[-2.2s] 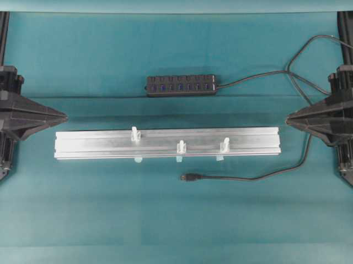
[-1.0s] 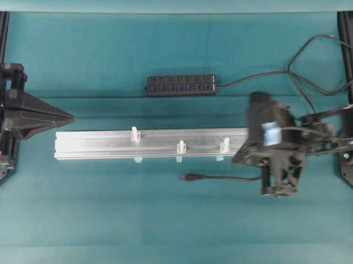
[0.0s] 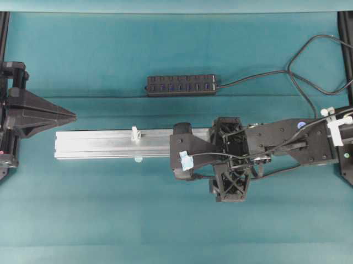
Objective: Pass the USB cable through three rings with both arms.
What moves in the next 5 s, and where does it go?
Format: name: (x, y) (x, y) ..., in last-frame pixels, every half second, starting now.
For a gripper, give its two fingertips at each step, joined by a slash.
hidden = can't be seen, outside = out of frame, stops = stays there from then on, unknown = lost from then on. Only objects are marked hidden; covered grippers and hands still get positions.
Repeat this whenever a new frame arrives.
robot's right gripper: (211, 179)/(210, 158) (205, 189)/(203, 157) (199, 191)/(199, 160) (204, 179)/(204, 177) (202, 178)/(202, 178) (202, 184)/(202, 171) (207, 191)/(206, 158) (206, 192)/(204, 160) stops

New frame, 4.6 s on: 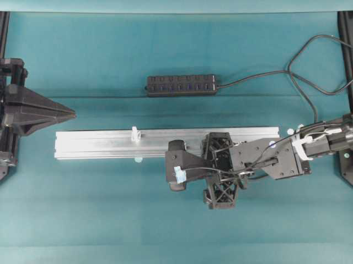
black USB cable: (307, 100) (307, 100) (307, 100) (307, 101) (307, 101) (307, 100) (310, 96) (313, 91) (317, 87) (320, 86) (321, 86)
robot's right gripper: (206, 192)/(205, 162) (206, 194)/(205, 163) (206, 189)/(205, 169) (205, 183)/(205, 180) (204, 182)/(204, 180) (206, 177)/(206, 176) (215, 171)/(215, 170) (237, 153)/(237, 152) (258, 134)/(258, 133) (266, 137)/(266, 137) (259, 141)/(259, 140)

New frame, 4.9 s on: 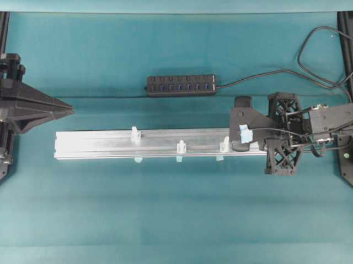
robot's left gripper: (69, 107)/(69, 108) (75, 110)/(75, 111) (83, 113)/(83, 114) (114, 120)/(114, 121) (148, 115)/(150, 129) (180, 114)/(184, 143) (202, 119)/(207, 147) (210, 130)/(214, 157) (219, 131)/(222, 157) (220, 128)/(223, 154) (220, 131)/(223, 157)
robot's right gripper: (260, 140)/(260, 139) (254, 144)/(254, 143) (245, 146)/(245, 145) (238, 144)/(238, 143) (236, 146)/(236, 146) (235, 147)/(235, 146) (235, 147)/(235, 147) (232, 147)/(232, 147) stops

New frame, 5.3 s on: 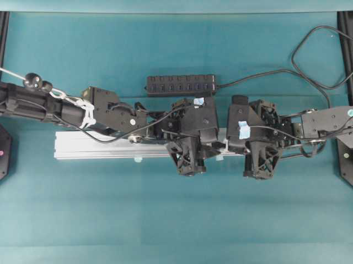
black USB cable: (314, 85) (314, 85) (313, 85) (311, 87) (307, 89) stops
robot's left gripper: (220, 134)/(223, 154) (222, 142)/(222, 150) (221, 142)/(222, 150) (215, 140)/(216, 148) (204, 139)/(205, 147) (205, 140)/(206, 148) (206, 140)/(207, 148) (207, 139)/(208, 147) (208, 139)/(209, 147) (208, 138)/(209, 147) (206, 140)/(206, 148)
robot's right gripper: (230, 147)/(230, 147) (231, 147)/(231, 146) (236, 149)/(236, 144) (234, 161)/(237, 129) (228, 157)/(230, 125) (211, 153)/(213, 132) (209, 144)/(210, 142) (209, 144)/(209, 142) (214, 148)/(214, 139) (210, 150)/(211, 140) (210, 147)/(210, 146)

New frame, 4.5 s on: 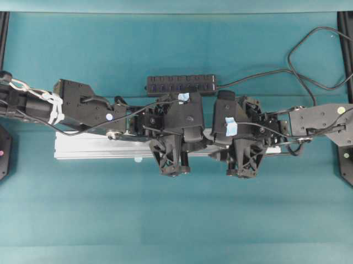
robot's left gripper: (208, 138)/(209, 146) (206, 140)/(206, 148) (202, 140)/(203, 150) (169, 131)/(171, 155) (153, 131)/(155, 155) (152, 133)/(154, 156) (164, 130)/(167, 151) (173, 132)/(176, 153) (177, 139)/(178, 149) stops
robot's right gripper: (210, 150)/(211, 139) (210, 147)/(210, 146) (208, 147)/(208, 146) (206, 148)/(206, 147) (198, 147)/(198, 146) (192, 146)/(192, 145) (189, 146)/(189, 145) (189, 147)/(189, 145) (189, 147)/(189, 145) (189, 147)/(189, 146) (189, 155)/(190, 142)

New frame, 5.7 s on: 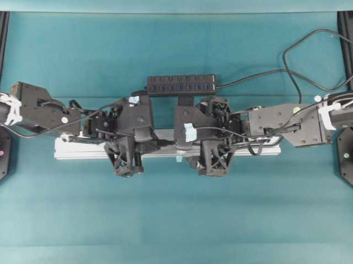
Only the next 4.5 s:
black USB cable: (297, 91) (296, 91) (294, 91) (292, 90) (289, 90) (286, 89) (284, 89) (283, 88) stops
robot's left gripper: (159, 140)/(160, 148) (158, 137)/(159, 146) (156, 138)/(157, 146) (156, 137)/(157, 146) (155, 133)/(157, 144) (128, 125)/(131, 152) (106, 122)/(108, 150) (103, 122)/(105, 149) (102, 122)/(104, 148) (98, 116)/(102, 141)
robot's right gripper: (185, 159)/(187, 128) (171, 155)/(173, 126) (168, 149)/(169, 129) (164, 142)/(164, 140) (162, 140)/(162, 139) (155, 132)/(155, 131) (155, 131)/(155, 129) (154, 133)/(154, 132) (145, 133)/(145, 131) (140, 134)/(140, 133)

